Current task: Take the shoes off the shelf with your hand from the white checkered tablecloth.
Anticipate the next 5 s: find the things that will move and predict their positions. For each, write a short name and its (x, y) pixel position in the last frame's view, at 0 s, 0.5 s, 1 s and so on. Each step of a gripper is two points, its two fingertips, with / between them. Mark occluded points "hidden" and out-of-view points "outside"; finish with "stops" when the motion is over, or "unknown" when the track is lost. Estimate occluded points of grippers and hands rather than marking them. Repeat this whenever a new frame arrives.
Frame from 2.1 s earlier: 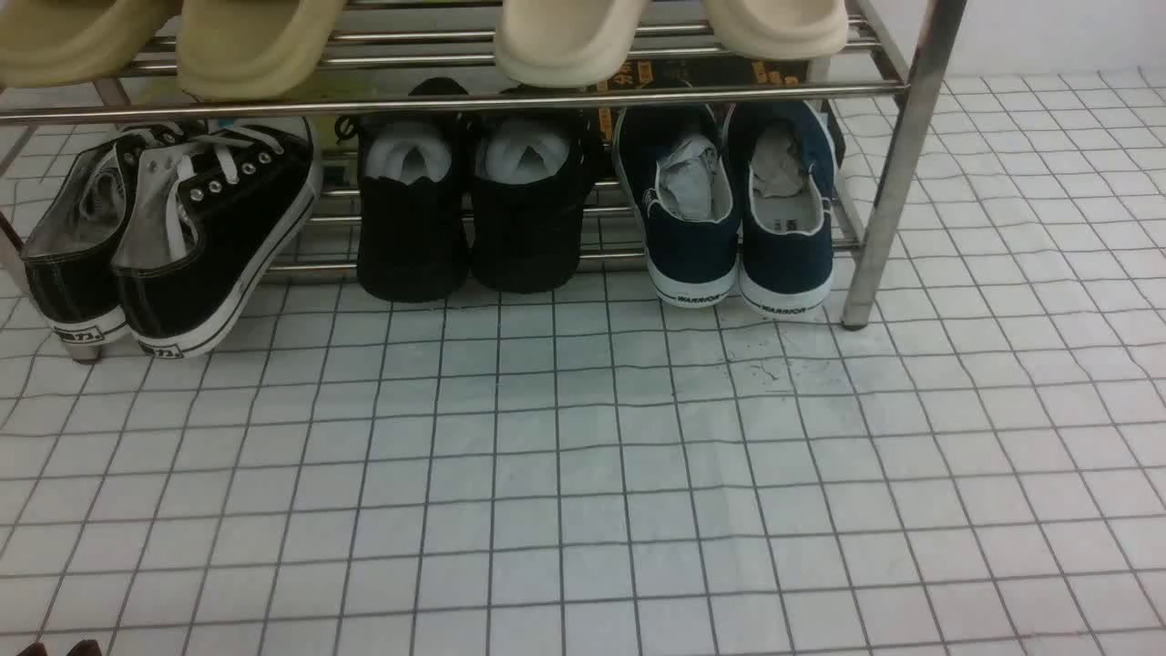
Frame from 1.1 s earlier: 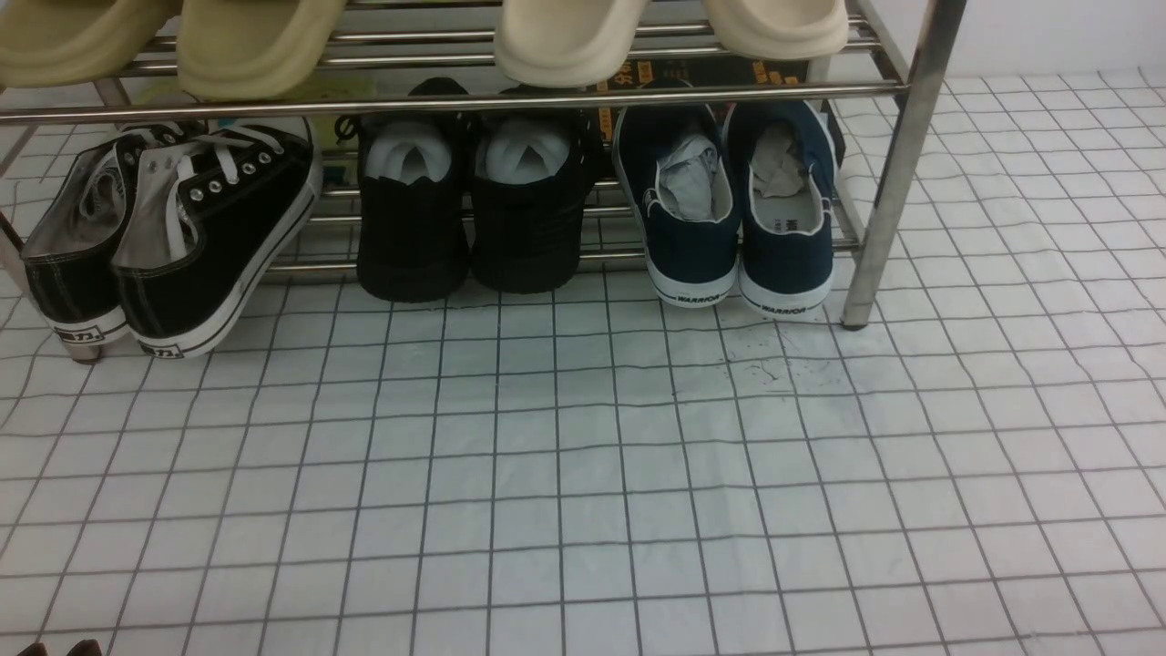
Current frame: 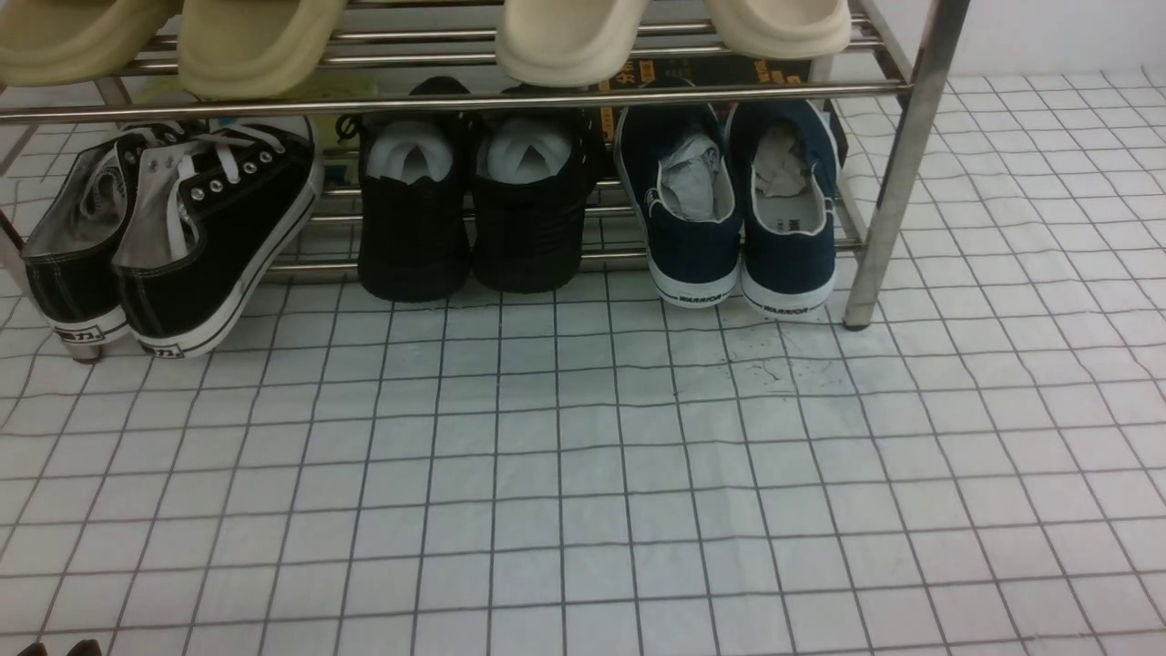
navy slip-on shoe: (676, 199) (676, 199) (676, 199) (676, 199) (680, 203) (687, 212) (692, 309) (698, 389) (674, 422) (665, 456) (665, 456)
navy slip-on shoe: (782, 204) (782, 204) (782, 204) (782, 204) (782, 204) (782, 204) (782, 204) (782, 204) (782, 204) (781, 205) (791, 230)
robot's right gripper: outside outside (949, 448)/(970, 443) (682, 232)/(739, 206) (632, 245)/(684, 220) (662, 237)/(670, 233) (663, 294)/(672, 288) (661, 439)/(669, 433) (619, 450)/(663, 421) (702, 240)/(781, 203) (723, 274)/(764, 253)

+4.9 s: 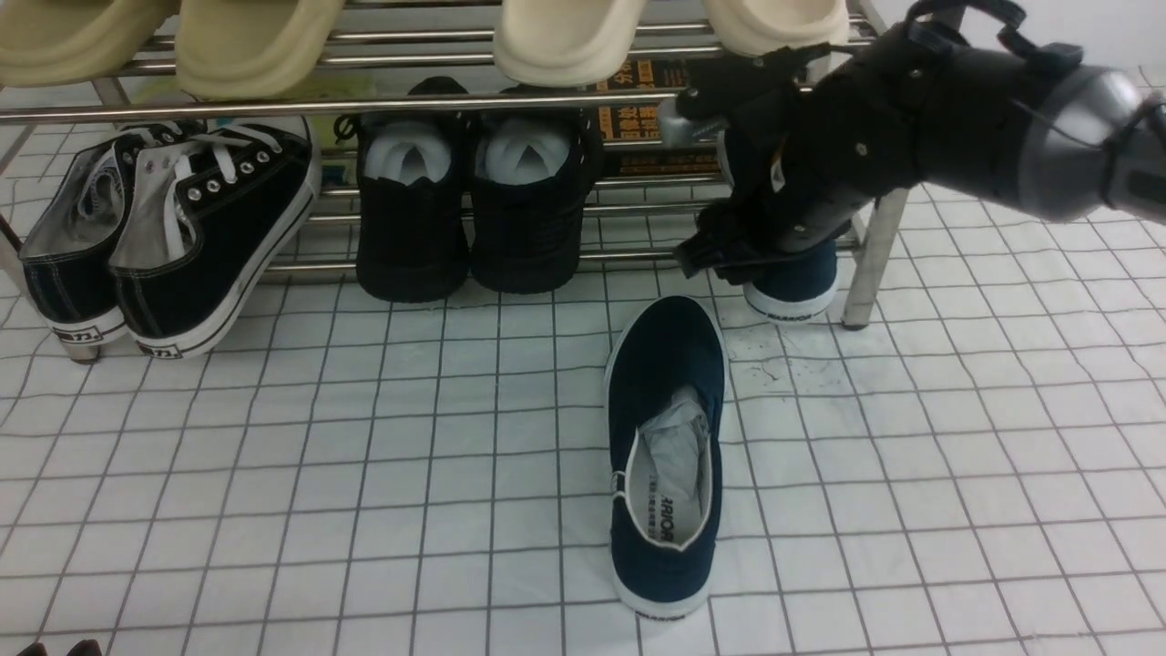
navy slip-on shoe: (780, 210) (835, 311) (873, 398) (837, 422) (806, 429) stops
robot's right gripper: (718, 267)/(770, 243) (805, 297)/(811, 295) (861, 468)/(867, 466) (806, 491)/(812, 489) (747, 502)/(779, 491) (906, 438)/(939, 423) outside outside outside outside outside

